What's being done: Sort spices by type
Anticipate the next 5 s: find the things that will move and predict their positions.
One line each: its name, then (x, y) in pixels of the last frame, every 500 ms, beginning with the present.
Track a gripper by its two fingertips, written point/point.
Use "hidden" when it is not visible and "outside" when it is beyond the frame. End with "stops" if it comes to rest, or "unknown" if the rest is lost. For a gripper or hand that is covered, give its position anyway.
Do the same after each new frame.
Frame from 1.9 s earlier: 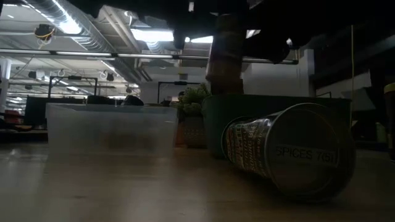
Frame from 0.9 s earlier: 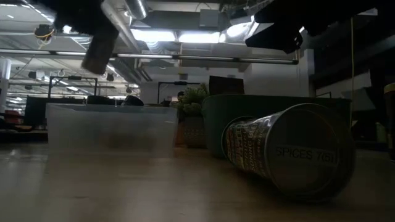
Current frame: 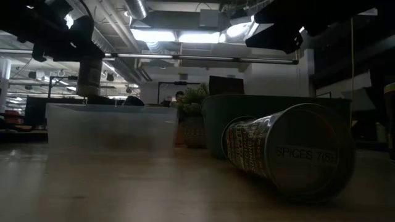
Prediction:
small spice jar: (90, 73) (89, 71) (86, 76) (83, 86) (82, 95) (81, 107) (81, 122) hidden hidden hidden hidden
robot's left gripper: (94, 57)/(104, 54) (91, 52)/(101, 49) (88, 58)/(99, 56) (86, 70)/(97, 69) (87, 81)/(100, 80) (86, 89)/(98, 89) (82, 95)/(98, 94) (81, 95)/(98, 93) (82, 86)/(97, 81) (88, 80)/(102, 75) (88, 80)/(102, 75)
robot's right gripper: (251, 23)/(245, 46) (251, 23)/(245, 46) (251, 23)/(245, 46) (251, 23)/(245, 46) (251, 23)/(245, 46) (252, 23)/(245, 46) (251, 23)/(245, 46) (251, 23)/(245, 46) (253, 15)/(247, 48) outside/(262, 45) outside/(301, 46)

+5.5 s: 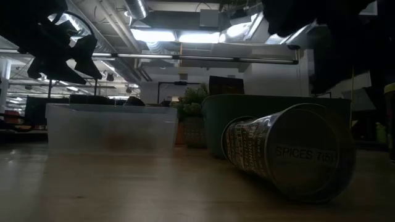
seasoning can with SPICES label: (286, 150) (286, 150) (286, 150) (302, 151) (315, 152) (332, 120) (360, 38) hidden hidden hidden hidden
robot's left gripper: (88, 81)/(102, 77) (88, 81)/(102, 77) (88, 81)/(102, 78) (88, 83)/(102, 82) (88, 85)/(102, 85) (89, 85)/(103, 84) (89, 85)/(103, 84) (93, 84)/(107, 81) (97, 81)/(111, 78) (101, 79)/(115, 75) (105, 76)/(118, 71)
robot's right gripper: (269, 37)/(313, 91) (248, 58)/(298, 100) (236, 110)/(296, 150) (231, 136)/(287, 170) (245, 150)/(283, 171) (269, 129)/(296, 146) (316, 35)/(336, 69) outside outside outside outside

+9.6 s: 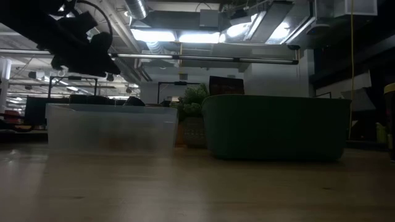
seasoning can with yellow lid: (393, 122) (393, 122) (393, 122) (393, 122) (393, 122) (393, 122) (392, 122) (389, 116) (376, 77) (386, 26) hidden
robot's left gripper: (107, 74)/(120, 72) (125, 59)/(124, 56) (106, 50)/(105, 44) (102, 57)/(97, 49) (99, 62)/(94, 55) (99, 65)/(94, 58) stops
robot's right gripper: outside (394, 33)/outside (383, 41)/(394, 47) outside outside outside outside outside (374, 46)/(375, 65) outside outside

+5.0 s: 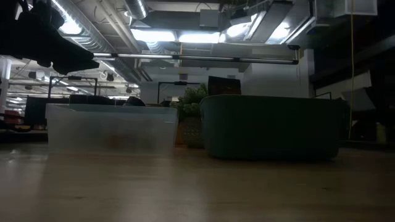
robot's left gripper: (98, 65)/(94, 58) (98, 65)/(94, 58) (98, 65)/(94, 58) (97, 69)/(92, 62) (97, 69)/(92, 62) (97, 69)/(92, 62) (99, 61)/(94, 56) (96, 73)/(90, 69) (94, 76)/(88, 71) (95, 57)/(78, 46) (88, 46)/(64, 32)

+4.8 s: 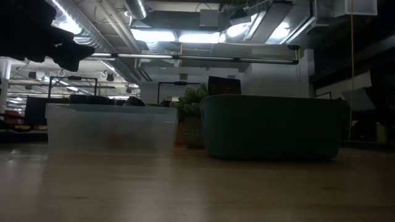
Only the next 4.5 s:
robot's left gripper: (93, 51)/(74, 39) (82, 31)/(52, 14) (82, 38)/(53, 23) (81, 47)/(52, 30) (81, 47)/(51, 33) stops

